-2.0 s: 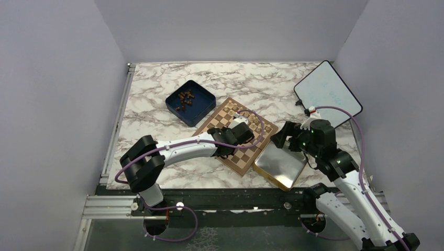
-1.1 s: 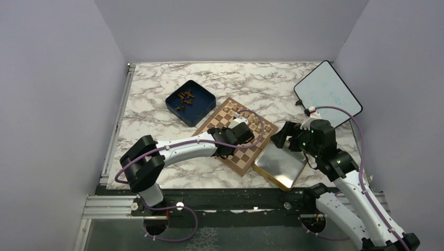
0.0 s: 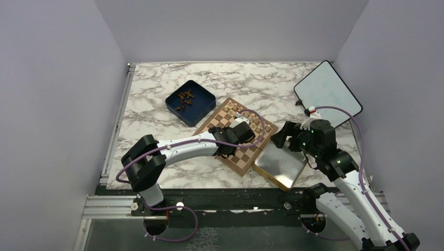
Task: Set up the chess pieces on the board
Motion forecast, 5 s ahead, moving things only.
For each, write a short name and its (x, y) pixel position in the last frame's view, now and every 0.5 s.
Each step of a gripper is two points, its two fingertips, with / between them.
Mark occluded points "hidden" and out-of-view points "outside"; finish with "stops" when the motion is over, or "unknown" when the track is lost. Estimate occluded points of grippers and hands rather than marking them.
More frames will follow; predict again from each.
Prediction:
robot's left gripper: (226, 147)/(227, 147) (224, 146)/(228, 149) (226, 133)/(233, 136) (191, 103)/(197, 103) (177, 94)/(182, 94) (180, 98)/(185, 98) (179, 100)/(184, 100) (180, 102)/(183, 102) (181, 101)/(183, 101) (183, 91)/(184, 91) (206, 94)/(208, 94)

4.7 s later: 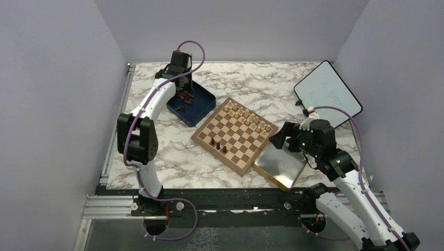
robot's left gripper: (188, 91)/(189, 91) (212, 100)/(214, 101) (228, 126)/(230, 127) (235, 140)/(237, 141) (235, 146)/(236, 146) (233, 148)/(235, 149) (231, 151)/(233, 151) stops

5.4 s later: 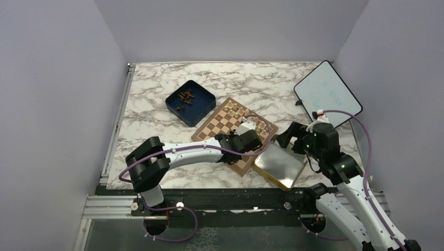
robot's left gripper: (232, 148)/(236, 150) (232, 134)/(237, 136) (201, 103)/(206, 103) (181, 96)/(185, 95) (180, 101)/(183, 101) (181, 104)/(184, 104) (181, 106)/(184, 106) (182, 107)/(183, 107) (181, 101)/(182, 101) (185, 96)/(186, 96) (203, 103)/(204, 103)

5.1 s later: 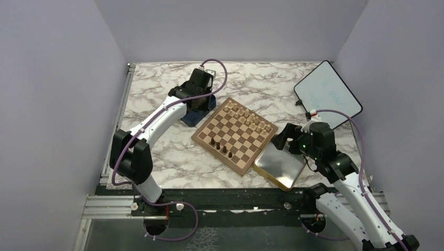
robot's left gripper: (205, 107)/(206, 107) (207, 123)/(208, 124) (207, 127)/(208, 127) (206, 129)/(207, 129) (206, 129)/(208, 130) (205, 128)/(210, 129) (202, 114)/(209, 115) (181, 95)/(187, 96) (179, 97)/(185, 97) stops

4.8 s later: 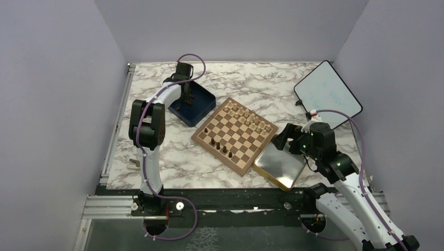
robot's left gripper: (179, 98)/(183, 98) (180, 99)/(183, 99) (181, 99)/(183, 99) (181, 93)/(183, 93) (185, 96)/(187, 96) (200, 110)/(202, 110) (201, 130)/(203, 130) stops

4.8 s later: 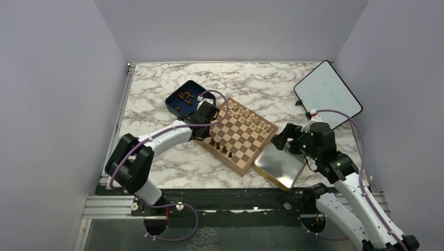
robot's left gripper: (202, 132)/(203, 133) (200, 133)/(204, 133) (200, 128)/(206, 129) (191, 101)/(198, 102) (184, 91)/(189, 92) (190, 97)/(193, 97) (189, 99)/(192, 99) (189, 100)/(192, 100) stops

